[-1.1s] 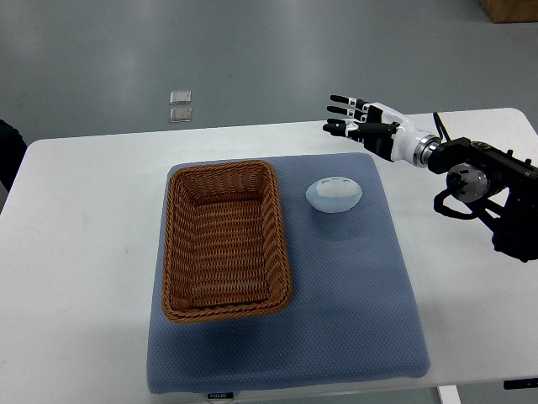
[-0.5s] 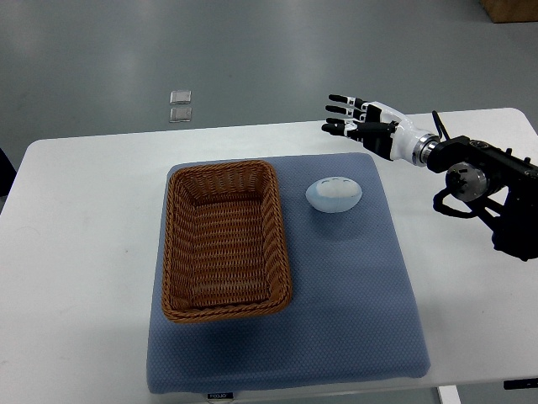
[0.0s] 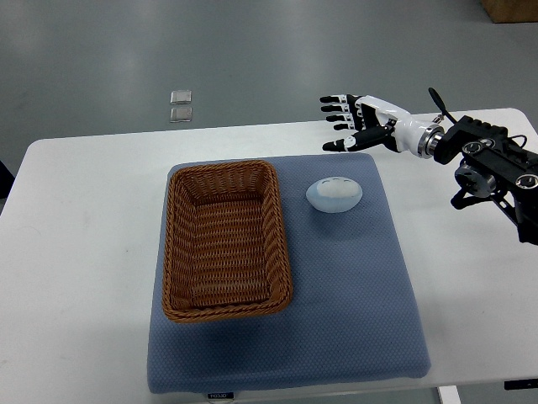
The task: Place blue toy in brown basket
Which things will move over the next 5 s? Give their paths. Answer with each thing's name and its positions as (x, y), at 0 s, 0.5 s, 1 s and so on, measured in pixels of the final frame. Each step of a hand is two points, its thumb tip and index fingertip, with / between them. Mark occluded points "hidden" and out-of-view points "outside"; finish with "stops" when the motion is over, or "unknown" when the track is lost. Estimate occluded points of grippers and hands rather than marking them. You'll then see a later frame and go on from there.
light blue plush toy: (334, 194) (334, 194) (334, 194) (332, 192) (324, 178) (250, 183) (207, 198) (211, 221) (217, 236) (212, 238) (211, 238)
black and white robot hand: (323, 147)/(320, 99) (337, 178)/(311, 128) (342, 208)/(311, 164) (344, 209)/(318, 175) (330, 186)/(319, 161) (256, 192)/(244, 163) (215, 209)/(199, 178) (224, 220)/(203, 181) (237, 203)/(216, 142) (273, 145)/(274, 103) (304, 131)/(314, 109)

